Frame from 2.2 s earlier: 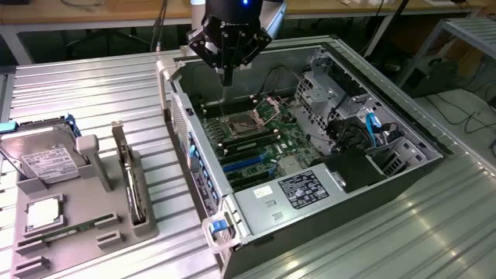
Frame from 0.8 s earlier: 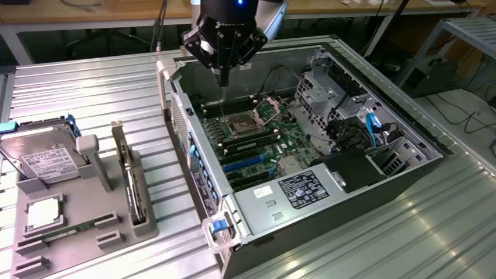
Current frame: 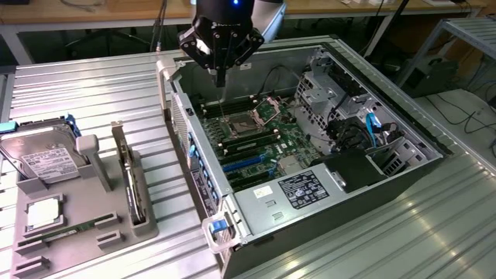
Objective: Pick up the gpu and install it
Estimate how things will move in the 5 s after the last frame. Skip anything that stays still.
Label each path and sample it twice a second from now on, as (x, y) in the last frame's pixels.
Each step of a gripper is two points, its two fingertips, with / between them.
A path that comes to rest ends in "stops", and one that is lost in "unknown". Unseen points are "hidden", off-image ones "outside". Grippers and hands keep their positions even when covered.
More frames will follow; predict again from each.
gripper: (219, 83)/(219, 83) (217, 83)/(217, 83) (215, 84)/(215, 84) (214, 84)/(213, 84) (212, 84)/(211, 85) (209, 85)/(209, 85) (207, 85)/(207, 85) (205, 86)/(205, 86) (202, 86)/(202, 86) (200, 87)/(200, 87) (198, 87)/(197, 87)

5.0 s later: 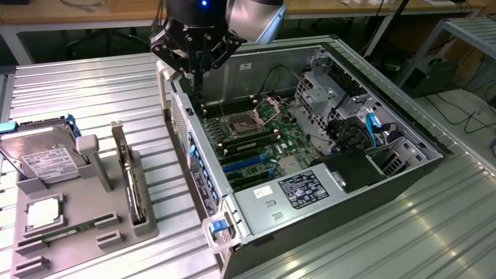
gripper: (198, 87)/(197, 87) (195, 88)/(195, 88) (192, 88)/(192, 88) (189, 89)/(189, 89) (187, 89)/(186, 89) (183, 90)/(183, 90) (181, 91)/(180, 91) (177, 91)/(177, 91) (175, 92)/(174, 92) (171, 93)/(171, 93) (168, 94)/(168, 94)

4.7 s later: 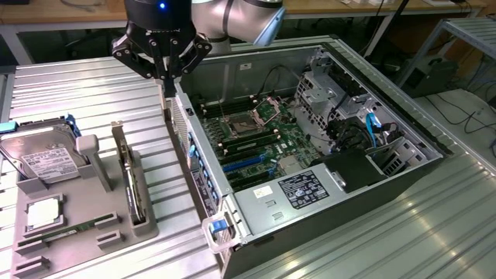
gripper: (170, 93)/(170, 93) (167, 94)/(167, 94) (164, 95)/(163, 95) (160, 95)/(160, 95) (157, 96)/(157, 96) (154, 97)/(153, 97) (133, 102)/(133, 102) (126, 104)/(125, 104) (118, 106)/(118, 106) (111, 107)/(110, 108) (105, 109)/(104, 109)

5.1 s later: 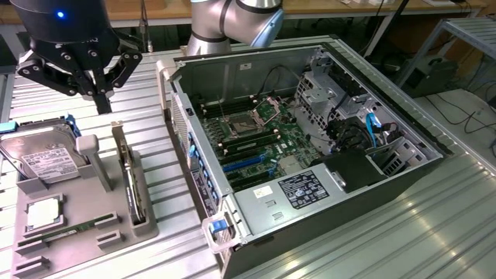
gripper: (104, 109)/(103, 109) (101, 110)/(101, 110) (101, 110)/(101, 110) (101, 110)/(101, 110) (108, 108)/(93, 111) (115, 107)/(86, 113) (120, 109)/(81, 117) (122, 115)/(82, 124) (124, 121)/(85, 130) (125, 125)/(86, 134) (126, 130)/(87, 139)

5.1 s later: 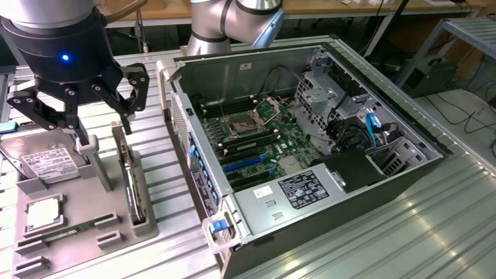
gripper: (126, 131)/(88, 140) (127, 135)/(89, 144) (128, 138)/(91, 148) (130, 143)/(93, 152) (131, 147)/(95, 156) (132, 149)/(96, 159) (132, 151)/(97, 161) (133, 153)/(98, 163) (134, 154)/(99, 165) (136, 156)/(102, 167) (138, 159)/(104, 169)

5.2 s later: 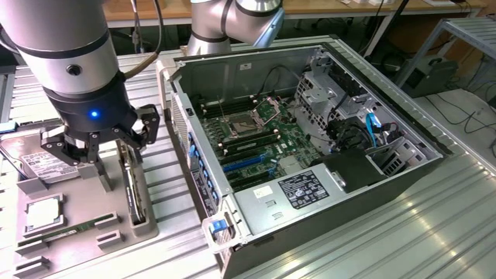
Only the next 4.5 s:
gripper: (138, 160)/(105, 170) (139, 162)/(106, 173) (140, 165)/(107, 175) (141, 168)/(109, 179) (143, 171)/(112, 181) (144, 173)/(113, 182) (145, 175)/(114, 185) (146, 178)/(116, 188) (147, 180)/(117, 190) (147, 183)/(118, 192)

